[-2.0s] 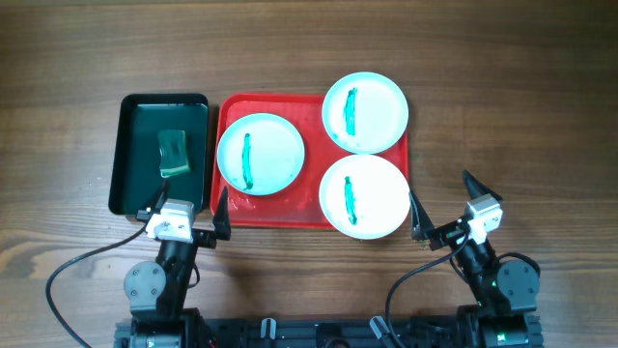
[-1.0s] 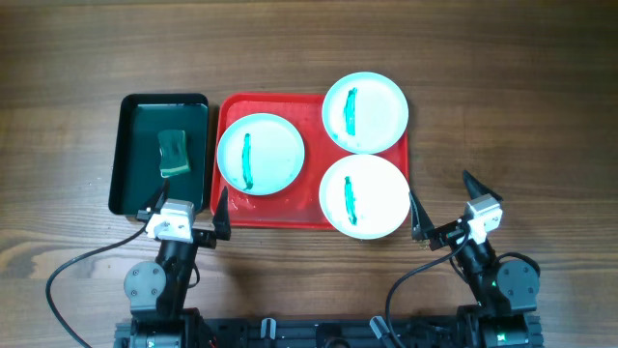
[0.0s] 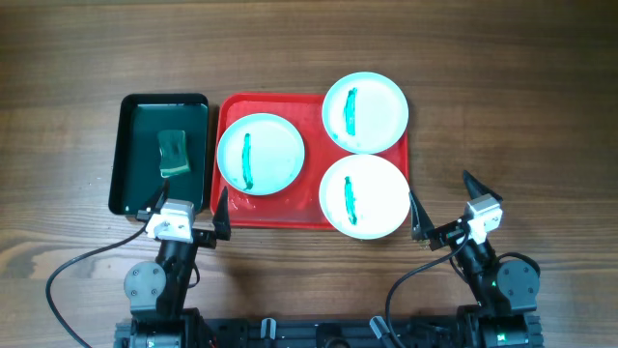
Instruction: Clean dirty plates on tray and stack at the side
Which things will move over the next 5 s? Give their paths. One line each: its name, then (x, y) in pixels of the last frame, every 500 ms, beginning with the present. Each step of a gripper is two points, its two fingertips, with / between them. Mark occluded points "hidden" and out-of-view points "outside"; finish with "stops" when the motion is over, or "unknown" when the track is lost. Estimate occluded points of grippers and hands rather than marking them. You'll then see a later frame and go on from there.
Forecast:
robot's left gripper: (170, 180)/(223, 188) (169, 176)/(222, 185) (163, 165)/(217, 171) (157, 126)/(210, 120) (164, 115)/(215, 108) (147, 133)/(194, 115) (148, 136)/(189, 121) (146, 136)/(187, 121) (163, 140)/(178, 135) (165, 151)/(172, 149) (156, 155)/(176, 150)
robot's right gripper: (411, 191)/(461, 172) (416, 188)/(467, 169) (432, 172)/(491, 151) (412, 131)/(462, 113) (357, 118)/(389, 116) (304, 124)/(331, 121) (306, 131)/(325, 130) (300, 148)/(309, 147) (299, 151)/(300, 151) stops

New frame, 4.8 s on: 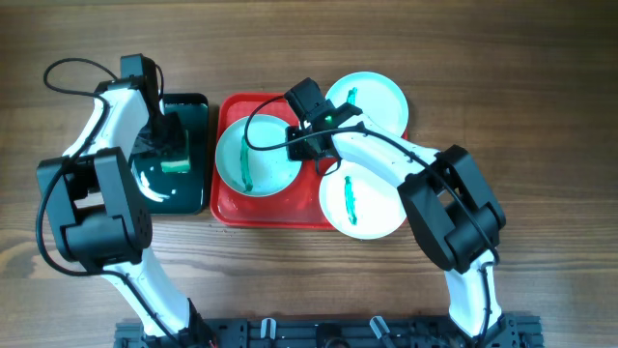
green sponge: (175, 152) (175, 154) (175, 156) (176, 155) (177, 147) (208, 155) (239, 163) (248, 160) (248, 139) (267, 148) (258, 141)
robot's left gripper: (160, 153)/(177, 149) (159, 150)/(173, 147) (173, 156)/(185, 153) (179, 154)/(180, 154) (179, 142)/(180, 142) (230, 125)/(230, 125) (248, 143)/(248, 143) (256, 170)/(256, 170) (243, 128)/(243, 128) (283, 160)/(283, 160) (241, 139)/(241, 139)

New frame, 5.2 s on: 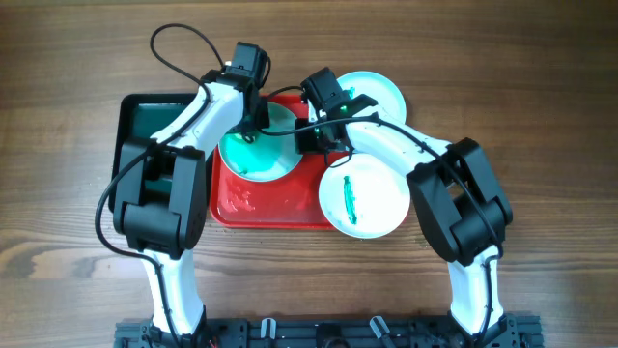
green sponge: (250, 128) (254, 130) (210, 109) (181, 105) (181, 105) (181, 105) (181, 105) (183, 106) (190, 107) (228, 125) (241, 141)
light blue plate: (262, 142) (263, 149) (272, 144) (284, 133) (278, 128) (272, 136) (268, 153) (267, 153) (267, 145) (266, 141) (266, 139)
robot's left gripper: (247, 123)/(247, 123) (279, 153)/(279, 153) (195, 95)/(195, 95) (180, 98)/(180, 98) (180, 98)/(180, 98) (180, 98)/(180, 98) (180, 98)/(180, 98) (180, 98)/(180, 98) (181, 99)/(181, 99) (234, 117)/(234, 117) (240, 136)/(240, 136)
robot's right gripper: (302, 145)/(303, 145) (303, 146)/(303, 146) (305, 151)/(306, 151) (325, 114)/(326, 114) (314, 111)/(314, 111) (311, 122)/(311, 122) (294, 147)/(320, 144) (291, 125)/(301, 117) (305, 138)/(305, 138) stops

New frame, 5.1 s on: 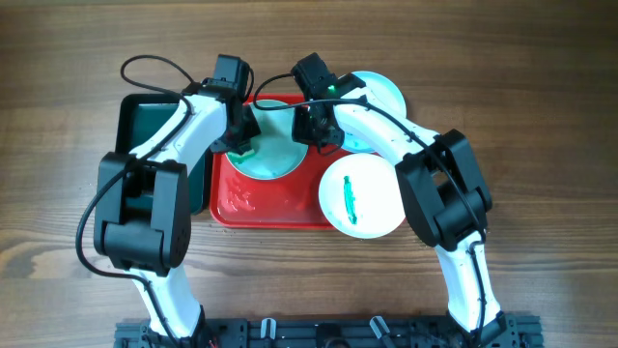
green sponge: (241, 144) (266, 158) (252, 144) (245, 138) (263, 154) (266, 127) (251, 155) (277, 132) (244, 144) (262, 147) (247, 125)
robot's left gripper: (240, 141)/(240, 141) (269, 156)/(269, 156) (240, 129)/(240, 129) (234, 138)/(234, 138) (273, 163)/(273, 163) (255, 121)/(255, 121) (253, 155)/(253, 155) (280, 129)/(280, 129) (246, 148)/(246, 148) (284, 151)/(284, 151) (202, 88)/(202, 88)

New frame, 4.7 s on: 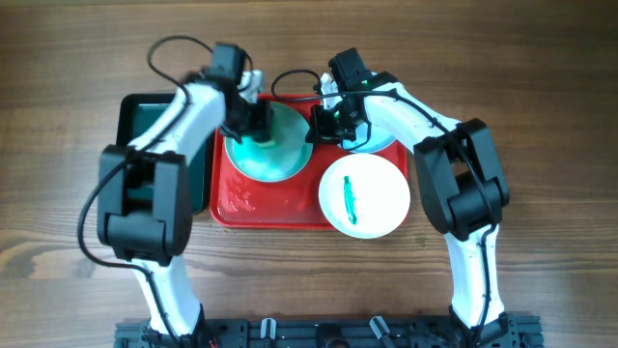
green sponge: (262, 131) (238, 121) (213, 111) (189, 102) (218, 106) (235, 106) stops
light blue plate: (268, 141) (276, 123) (283, 105) (291, 87) (357, 100) (443, 118) (468, 143) (470, 147) stops
white plate: (364, 196) (364, 196) (364, 196) (364, 196) (364, 196) (364, 196) (364, 196) (364, 196) (364, 196) (363, 196) (312, 178)
robot's left gripper: (264, 127)/(264, 127) (188, 91)/(188, 91) (187, 91)/(187, 91) (188, 93)/(188, 93) (221, 101)/(221, 101) (236, 98)/(236, 98) stops
robot's right gripper: (308, 140)/(308, 140) (311, 125)/(311, 125) (317, 98)/(317, 98) (319, 96)/(319, 96) (377, 100)/(378, 100) (507, 140)/(508, 140) (501, 171)/(511, 179) (432, 152)/(443, 156) (402, 189)/(414, 190) (408, 198)/(408, 198) (355, 172)/(356, 172)

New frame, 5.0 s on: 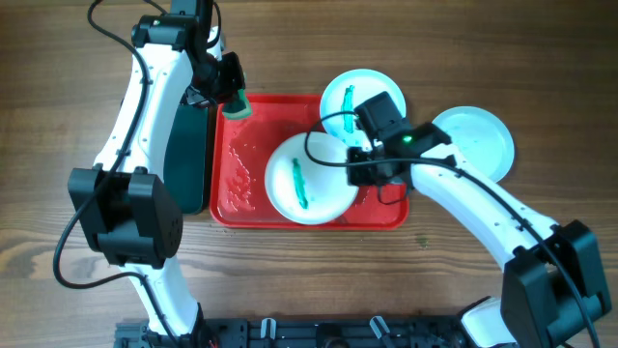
green sponge: (237, 104) (237, 102) (238, 110) (256, 139) (273, 167) (247, 159) (257, 132) (277, 167) (278, 139) (272, 136) (265, 133)
white plate: (312, 178) (282, 155) (276, 157) (275, 157) (274, 157) (271, 155) (275, 140) (274, 157) (274, 146) stops
robot's left gripper: (236, 96)/(236, 96) (236, 95)/(236, 95) (239, 103)/(239, 103) (259, 147)/(259, 147) (278, 164)/(278, 164) (248, 159)/(248, 159) (260, 130)/(260, 130) (284, 167)/(284, 167) (276, 134)/(276, 134) (247, 153)/(247, 153) (281, 161)/(281, 161)
robot's right gripper: (355, 172)/(356, 172) (321, 158)/(326, 159) (311, 154)/(318, 154) stops

